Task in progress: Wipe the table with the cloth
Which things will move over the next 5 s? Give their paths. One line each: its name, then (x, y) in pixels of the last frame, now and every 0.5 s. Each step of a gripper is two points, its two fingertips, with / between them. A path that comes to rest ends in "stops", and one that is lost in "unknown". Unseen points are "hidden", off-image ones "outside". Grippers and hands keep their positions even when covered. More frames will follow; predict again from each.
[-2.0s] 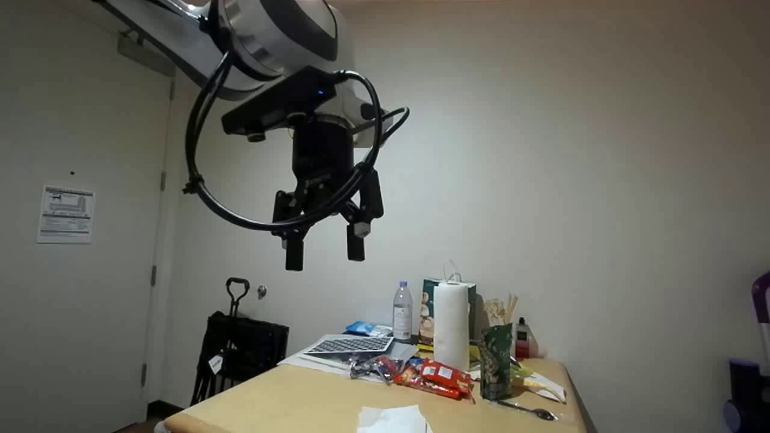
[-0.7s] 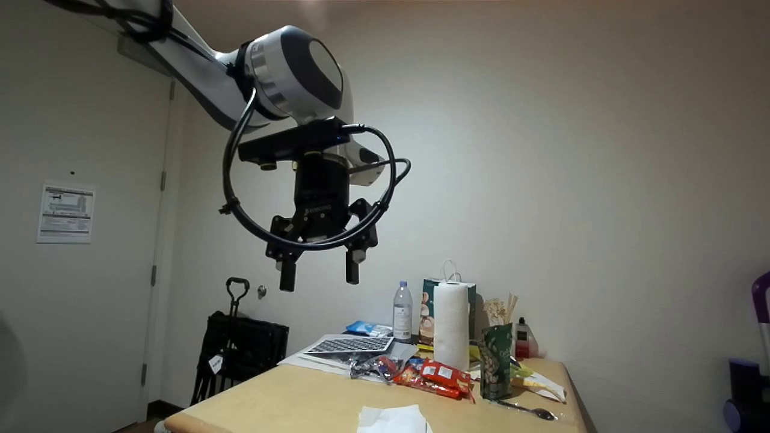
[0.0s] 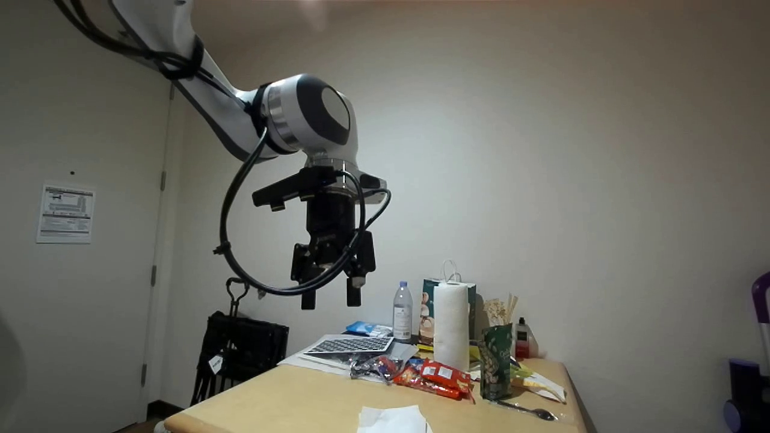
gripper: (353, 306)/(312, 310) (354, 308)/(312, 312) (360, 331)/(322, 333) (363, 342)/(326, 343) (361, 354)/(327, 351) (364, 365)/(329, 362) (365, 375)/(334, 368) (380, 392)/(352, 383) (382, 389)/(356, 379) (388, 390)/(363, 380) (397, 394)/(372, 384)

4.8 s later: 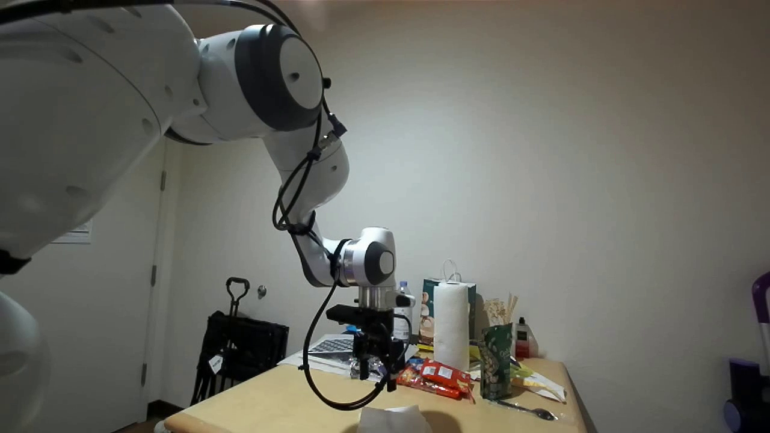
white cloth: (393, 422) (393, 422) (393, 422) (395, 424) (384, 419) (376, 418) (360, 415) (341, 413) (322, 411) (301, 409) (268, 404)
gripper: (390, 391)/(365, 380) (404, 406)/(379, 396) (402, 418)/(379, 410) (404, 429)/(394, 423) (386, 414)/(385, 414) (378, 417)/(378, 417) (361, 419)/(361, 419) (339, 410)/(339, 410) (322, 407)/(321, 407) (297, 405)/(297, 405) (274, 401)/(274, 401)

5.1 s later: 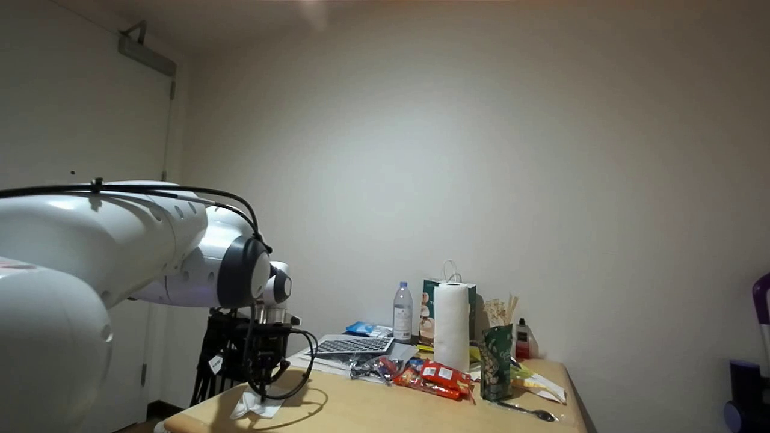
white cloth: (257, 403) (253, 403) (277, 407) (288, 408) (314, 411) (315, 410) (337, 417) (351, 423) (358, 427) (361, 429) (354, 428)
gripper: (264, 400)/(263, 400) (257, 400)/(257, 400) (282, 402)/(282, 402) (290, 404)/(290, 404) (318, 407)/(318, 407) (316, 406)/(316, 406) (339, 414)/(339, 414) (344, 415)/(344, 415) (361, 425)/(361, 425) stops

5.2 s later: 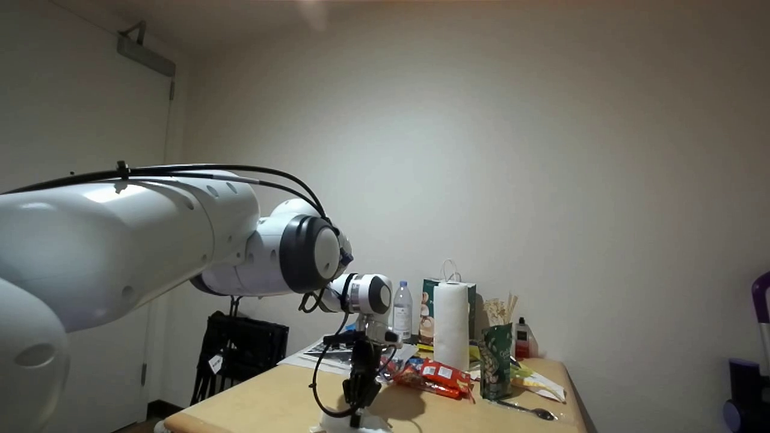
white cloth: (351, 428) (330, 427) (324, 426) (298, 425) (286, 425) (266, 422) (254, 420) (248, 417) (263, 418) (288, 424) (292, 424)
gripper: (354, 428)/(354, 428) (336, 432)/(336, 432) (330, 432)/(329, 432) outside outside (262, 429)/(261, 429) (261, 428)/(261, 428) (245, 420)/(245, 420) (261, 424)/(261, 424) (280, 431)/(280, 431) outside

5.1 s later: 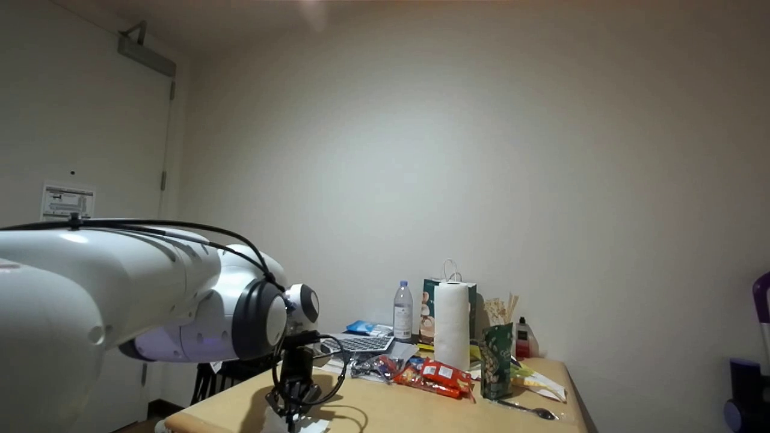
white cloth: (294, 425) (304, 427) (314, 429) (333, 429) (353, 428) (325, 419) (316, 419) (293, 417) (270, 415) (247, 414) (245, 414)
gripper: outside outside outside outside outside (327, 429)/(326, 429) (317, 426)/(317, 425) (292, 418)/(292, 417) (286, 417)/(286, 417) (248, 415)/(248, 415) (242, 414)/(242, 414)

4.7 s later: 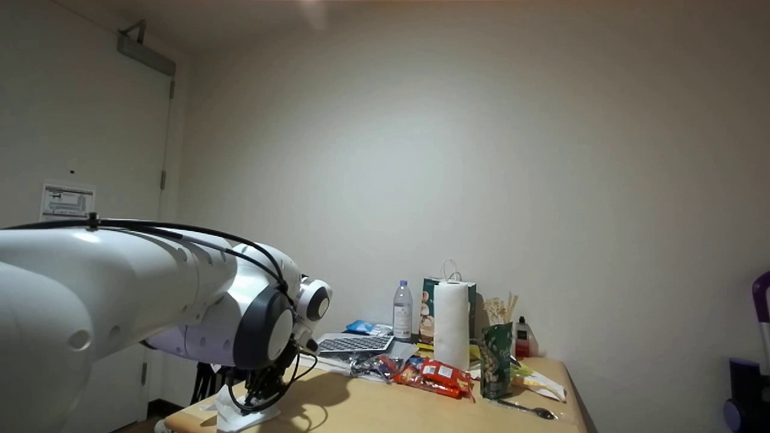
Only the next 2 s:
white cloth: (242, 414) (250, 414) (298, 416) (329, 420) (359, 424)
gripper: (244, 415)/(243, 415) (252, 415)/(251, 415) (303, 417)/(302, 417) (305, 417)/(305, 417) (364, 428)/(364, 427)

